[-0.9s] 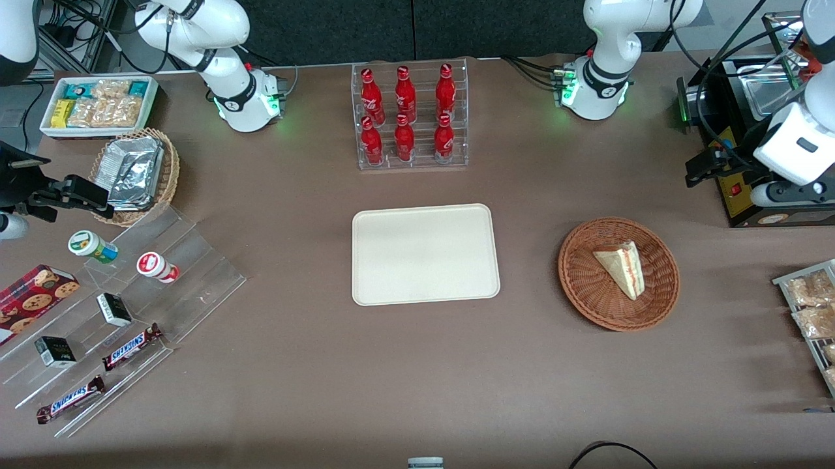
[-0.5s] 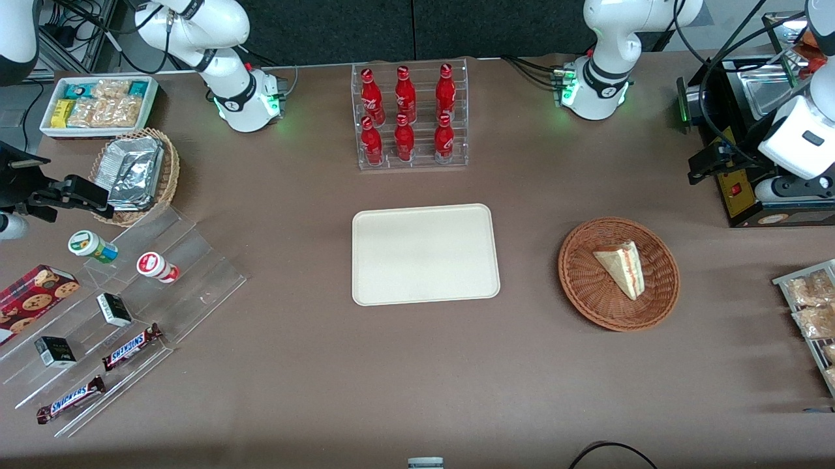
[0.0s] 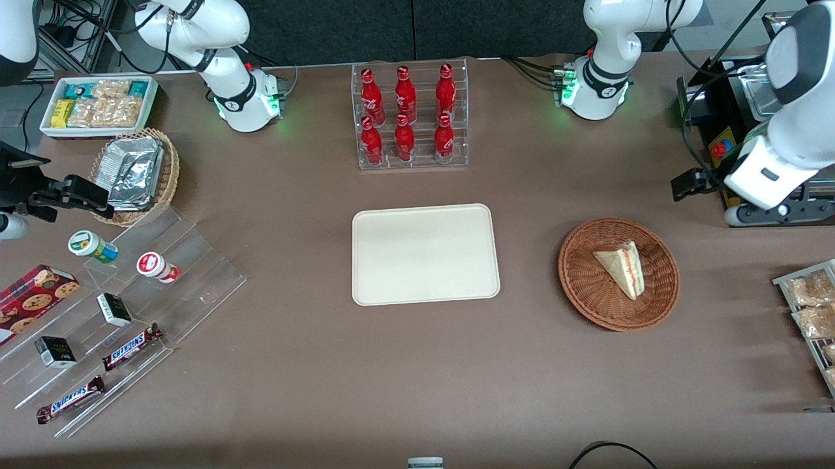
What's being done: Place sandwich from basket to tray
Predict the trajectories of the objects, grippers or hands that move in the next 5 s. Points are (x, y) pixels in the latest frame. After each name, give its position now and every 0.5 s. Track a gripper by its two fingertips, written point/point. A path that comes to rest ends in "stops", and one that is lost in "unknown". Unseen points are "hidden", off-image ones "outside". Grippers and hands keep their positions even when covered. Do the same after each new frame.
triangular sandwich: (624, 267) (624, 267) (624, 267) (624, 267) (624, 267) (624, 267) (624, 267) (619, 270) (575, 268) (531, 267) (480, 263)
gripper: (677, 197)/(725, 193) (654, 222)/(696, 214) (639, 237)/(675, 225) (630, 251)/(661, 234) (622, 262)/(651, 244) (615, 269)/(642, 250) (614, 265)/(630, 253) (618, 263)/(627, 256) (606, 260)/(612, 257) (538, 248)/(545, 247) (475, 245)/(482, 245)

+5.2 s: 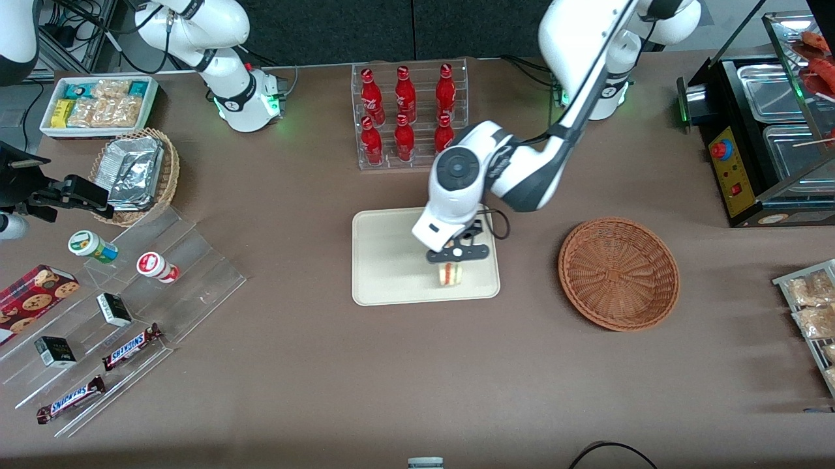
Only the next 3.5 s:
triangular sandwich: (450, 261) (437, 259) (424, 258) stops
gripper: (447, 243)/(454, 242) (425, 247)/(431, 246) (422, 247)/(428, 246) (407, 247)/(434, 244) (420, 258)/(456, 252) (484, 280)/(524, 273) (551, 273)/(592, 269) (614, 238)/(658, 235)

